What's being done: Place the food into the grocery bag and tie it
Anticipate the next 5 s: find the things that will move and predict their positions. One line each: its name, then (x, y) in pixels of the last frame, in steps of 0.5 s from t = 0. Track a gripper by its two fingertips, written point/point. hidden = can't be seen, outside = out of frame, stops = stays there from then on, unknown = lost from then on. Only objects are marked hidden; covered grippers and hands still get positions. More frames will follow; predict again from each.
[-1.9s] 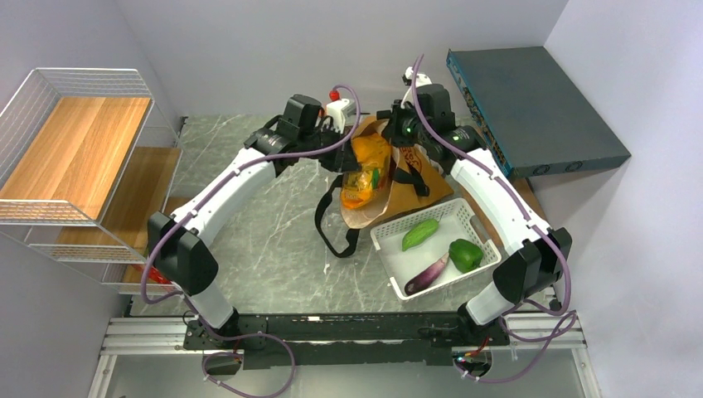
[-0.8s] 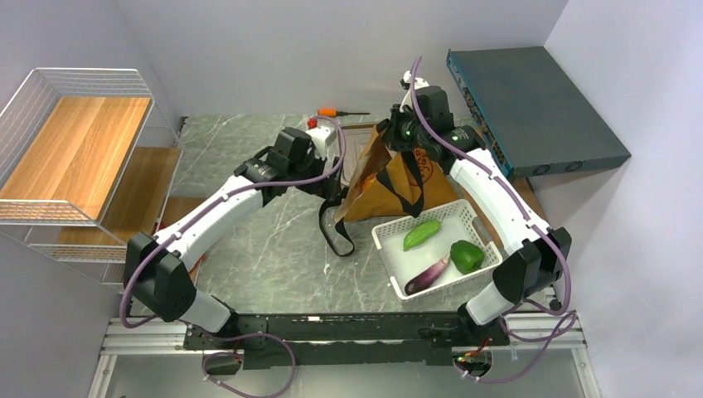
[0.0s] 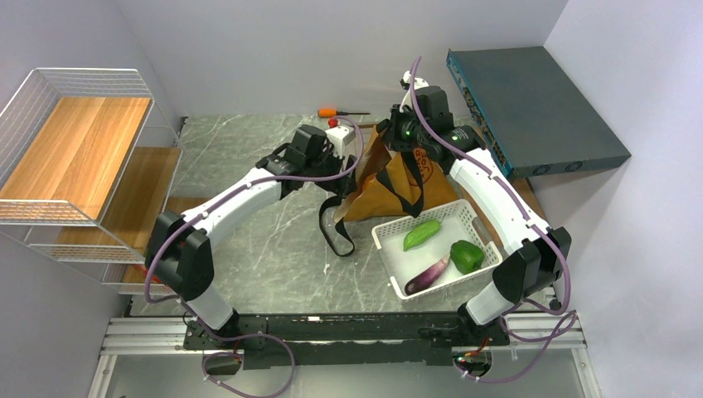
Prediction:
mustard tote bag with black handles: (393, 178) (393, 178) (393, 173) (374, 149) (354, 126) (357, 129) (362, 136) (369, 141) (379, 156) (385, 177) (376, 199)
orange food packet: hidden hidden (383, 192) hidden hidden hidden (357, 160) (364, 161) hidden hidden hidden
dark red sweet potato: hidden hidden hidden hidden hidden hidden (357, 133) (372, 135) (385, 141) (385, 154) hidden
robot's left gripper: (337, 179)/(356, 189) (355, 189)/(355, 189) (359, 159)/(359, 159) (348, 102)/(348, 102) (342, 67)/(342, 67) (318, 94)/(318, 94) (333, 94)/(333, 94) (339, 114)/(339, 114) (326, 142)/(329, 142) (264, 164)/(296, 157) (255, 167)/(288, 166)
robot's right gripper: (383, 139)/(383, 139) (383, 140)/(383, 140) (385, 131)/(386, 131) (386, 125)/(387, 125) (390, 109)/(391, 109) (384, 107)/(385, 107) (397, 102)/(398, 102) (408, 100)/(409, 100) (395, 115)/(395, 115) (378, 132)/(378, 132) (357, 153)/(357, 153)

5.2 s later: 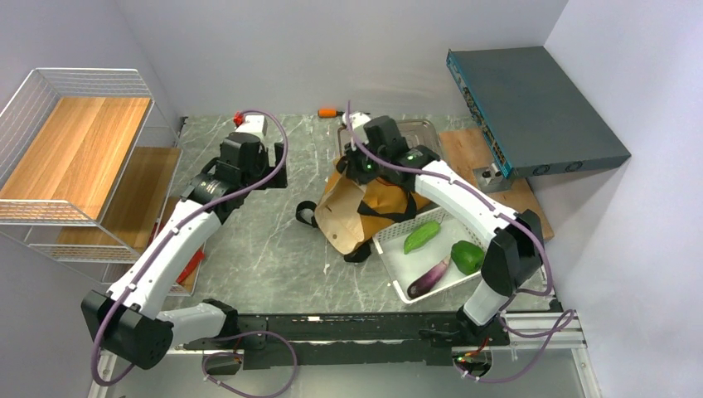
mustard tote bag with black handles: (371, 206) (376, 195) (383, 173) (376, 195) stops
red snack packet: (171, 259) (171, 259) (171, 259) (171, 259) (171, 259) (171, 259) (171, 259) (171, 259) (194, 245) (214, 237) (226, 236)
robot's left gripper: (249, 172)/(283, 173) (240, 187)/(275, 189) (230, 187)/(266, 190) (206, 220)/(238, 225) (192, 234)/(223, 237) (180, 234)/(210, 238) (162, 242)/(192, 245) (175, 249)/(175, 249) (198, 234)/(198, 234) (212, 208)/(244, 214) (221, 218)/(249, 231)
robot's right gripper: (348, 176)/(348, 175) (351, 153)/(352, 153) (366, 127)/(366, 127) (352, 162)/(353, 162) (355, 167)/(356, 167) (357, 168)/(358, 168) (360, 167)/(360, 167) stops

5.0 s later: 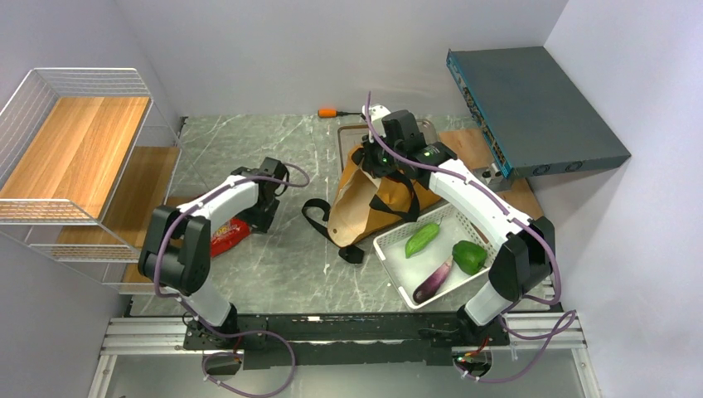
red snack packet: (226, 236) (228, 235) (227, 233) hidden (233, 227) (248, 218) (265, 216) (292, 214) (298, 221) (317, 235) (335, 221)
robot's left gripper: (221, 218)/(249, 231) (225, 224)/(244, 239) (225, 225)/(237, 237) (228, 228)/(228, 228) (239, 218)/(239, 218) (258, 209)/(258, 209) (271, 206)/(271, 206) (285, 210)/(285, 210) (289, 223)/(289, 223) (309, 232)/(309, 232) (329, 222)/(329, 222)

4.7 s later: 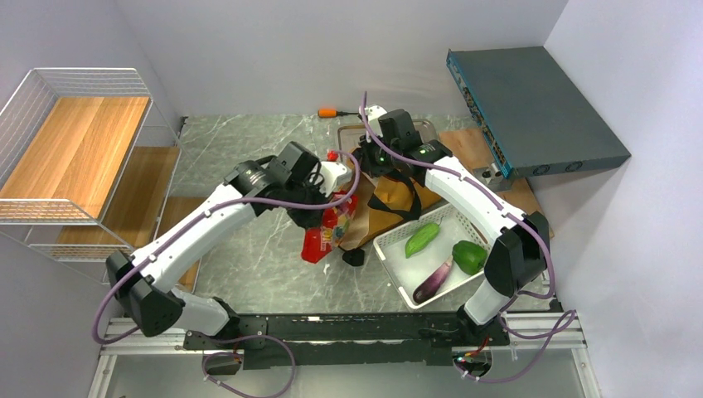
mustard tote bag with black handles: (379, 199) (380, 199) (381, 199) (386, 195) (390, 190) (390, 190) (390, 191) (389, 191) (388, 190) (386, 188) (362, 180)
red snack packet: (328, 228) (340, 216) (350, 205) (353, 198) (356, 192) (360, 191) (361, 194) (362, 194) (363, 192) (365, 190) hidden
robot's left gripper: (320, 225)/(320, 225) (330, 219)/(330, 219) (344, 200)/(344, 200) (345, 190)/(345, 190) (346, 165)/(373, 177) (330, 160)/(360, 173) (302, 205)/(329, 216) (324, 221)/(340, 230) (333, 220)/(343, 225) (335, 209)/(335, 209) (330, 136)/(330, 136)
robot's right gripper: (363, 168)/(363, 168) (363, 168)/(363, 168) (365, 165)/(365, 165) (364, 162)/(364, 162) (364, 158)/(364, 158) (364, 159)/(365, 159) (363, 160)/(363, 160) (363, 160)/(363, 160) (363, 160)/(363, 160) (367, 157)/(367, 157) (375, 137)/(375, 137)

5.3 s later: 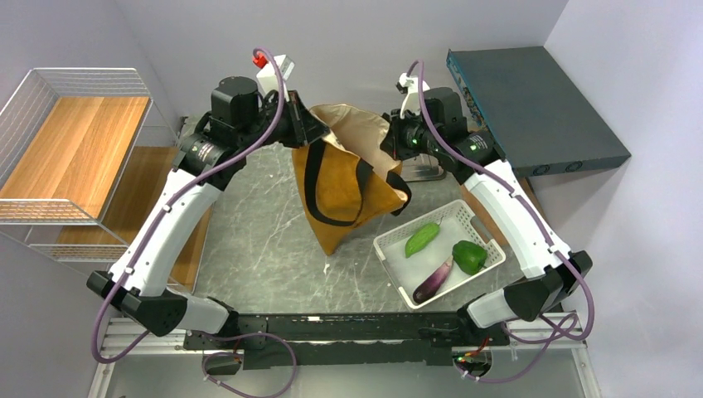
mustard tote bag with black handles: (347, 175) (361, 187) (366, 191) (367, 198) (365, 198) (365, 198) (365, 198) (368, 198) (387, 198) stops
robot's left gripper: (328, 128)/(328, 128) (330, 145)/(330, 145) (335, 151)/(335, 151) (331, 155)/(346, 153) (297, 147)/(325, 142) (276, 199)/(300, 189) (280, 209)/(300, 200) (292, 230)/(306, 219) (321, 217)/(326, 203) (344, 196)/(351, 187) (337, 212)/(345, 202)
robot's right gripper: (382, 146)/(382, 146) (395, 158)/(395, 158) (393, 162)/(393, 162) (395, 175)/(395, 175) (394, 173)/(395, 173) (396, 172)/(396, 172) (389, 164)/(405, 164) (390, 146)/(414, 148) (393, 159)/(417, 161) stops

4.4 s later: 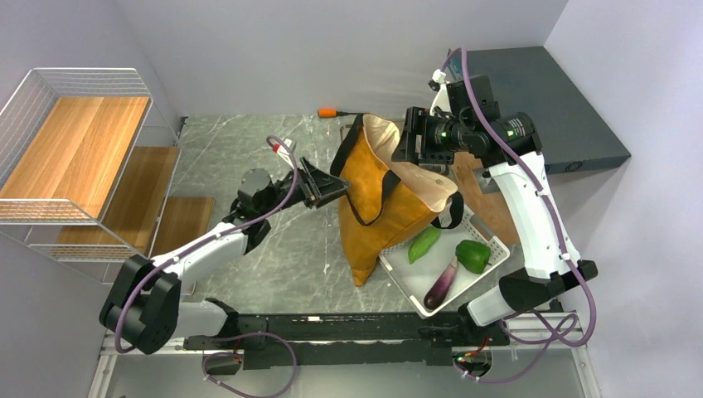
mustard tote bag with black handles: (389, 198) (389, 198) (389, 198) (388, 198) (382, 197) (382, 198) (379, 200) (375, 199) (367, 199) (353, 200) (329, 209)
red snack packet: hidden hidden hidden hidden hidden (376, 190) (374, 190) (371, 191) (366, 191) (358, 191) hidden
robot's left gripper: (344, 191)/(349, 184) (336, 212)/(346, 201) (353, 194)/(353, 194) (288, 146)/(288, 146) (261, 126)/(261, 126) (256, 131)/(256, 131) (253, 136)/(253, 136) (243, 144)/(243, 144) (233, 156)/(233, 156) (233, 160)/(233, 160) (235, 148)/(235, 148)
robot's right gripper: (393, 158)/(416, 160) (391, 156)/(414, 158) (391, 157)/(413, 159) (390, 151)/(412, 155) (415, 136)/(448, 144) (448, 175)/(473, 194) (437, 186)/(461, 207) (453, 143)/(480, 164) (448, 183)/(469, 203) (411, 212)/(429, 225) (399, 215)/(413, 227)

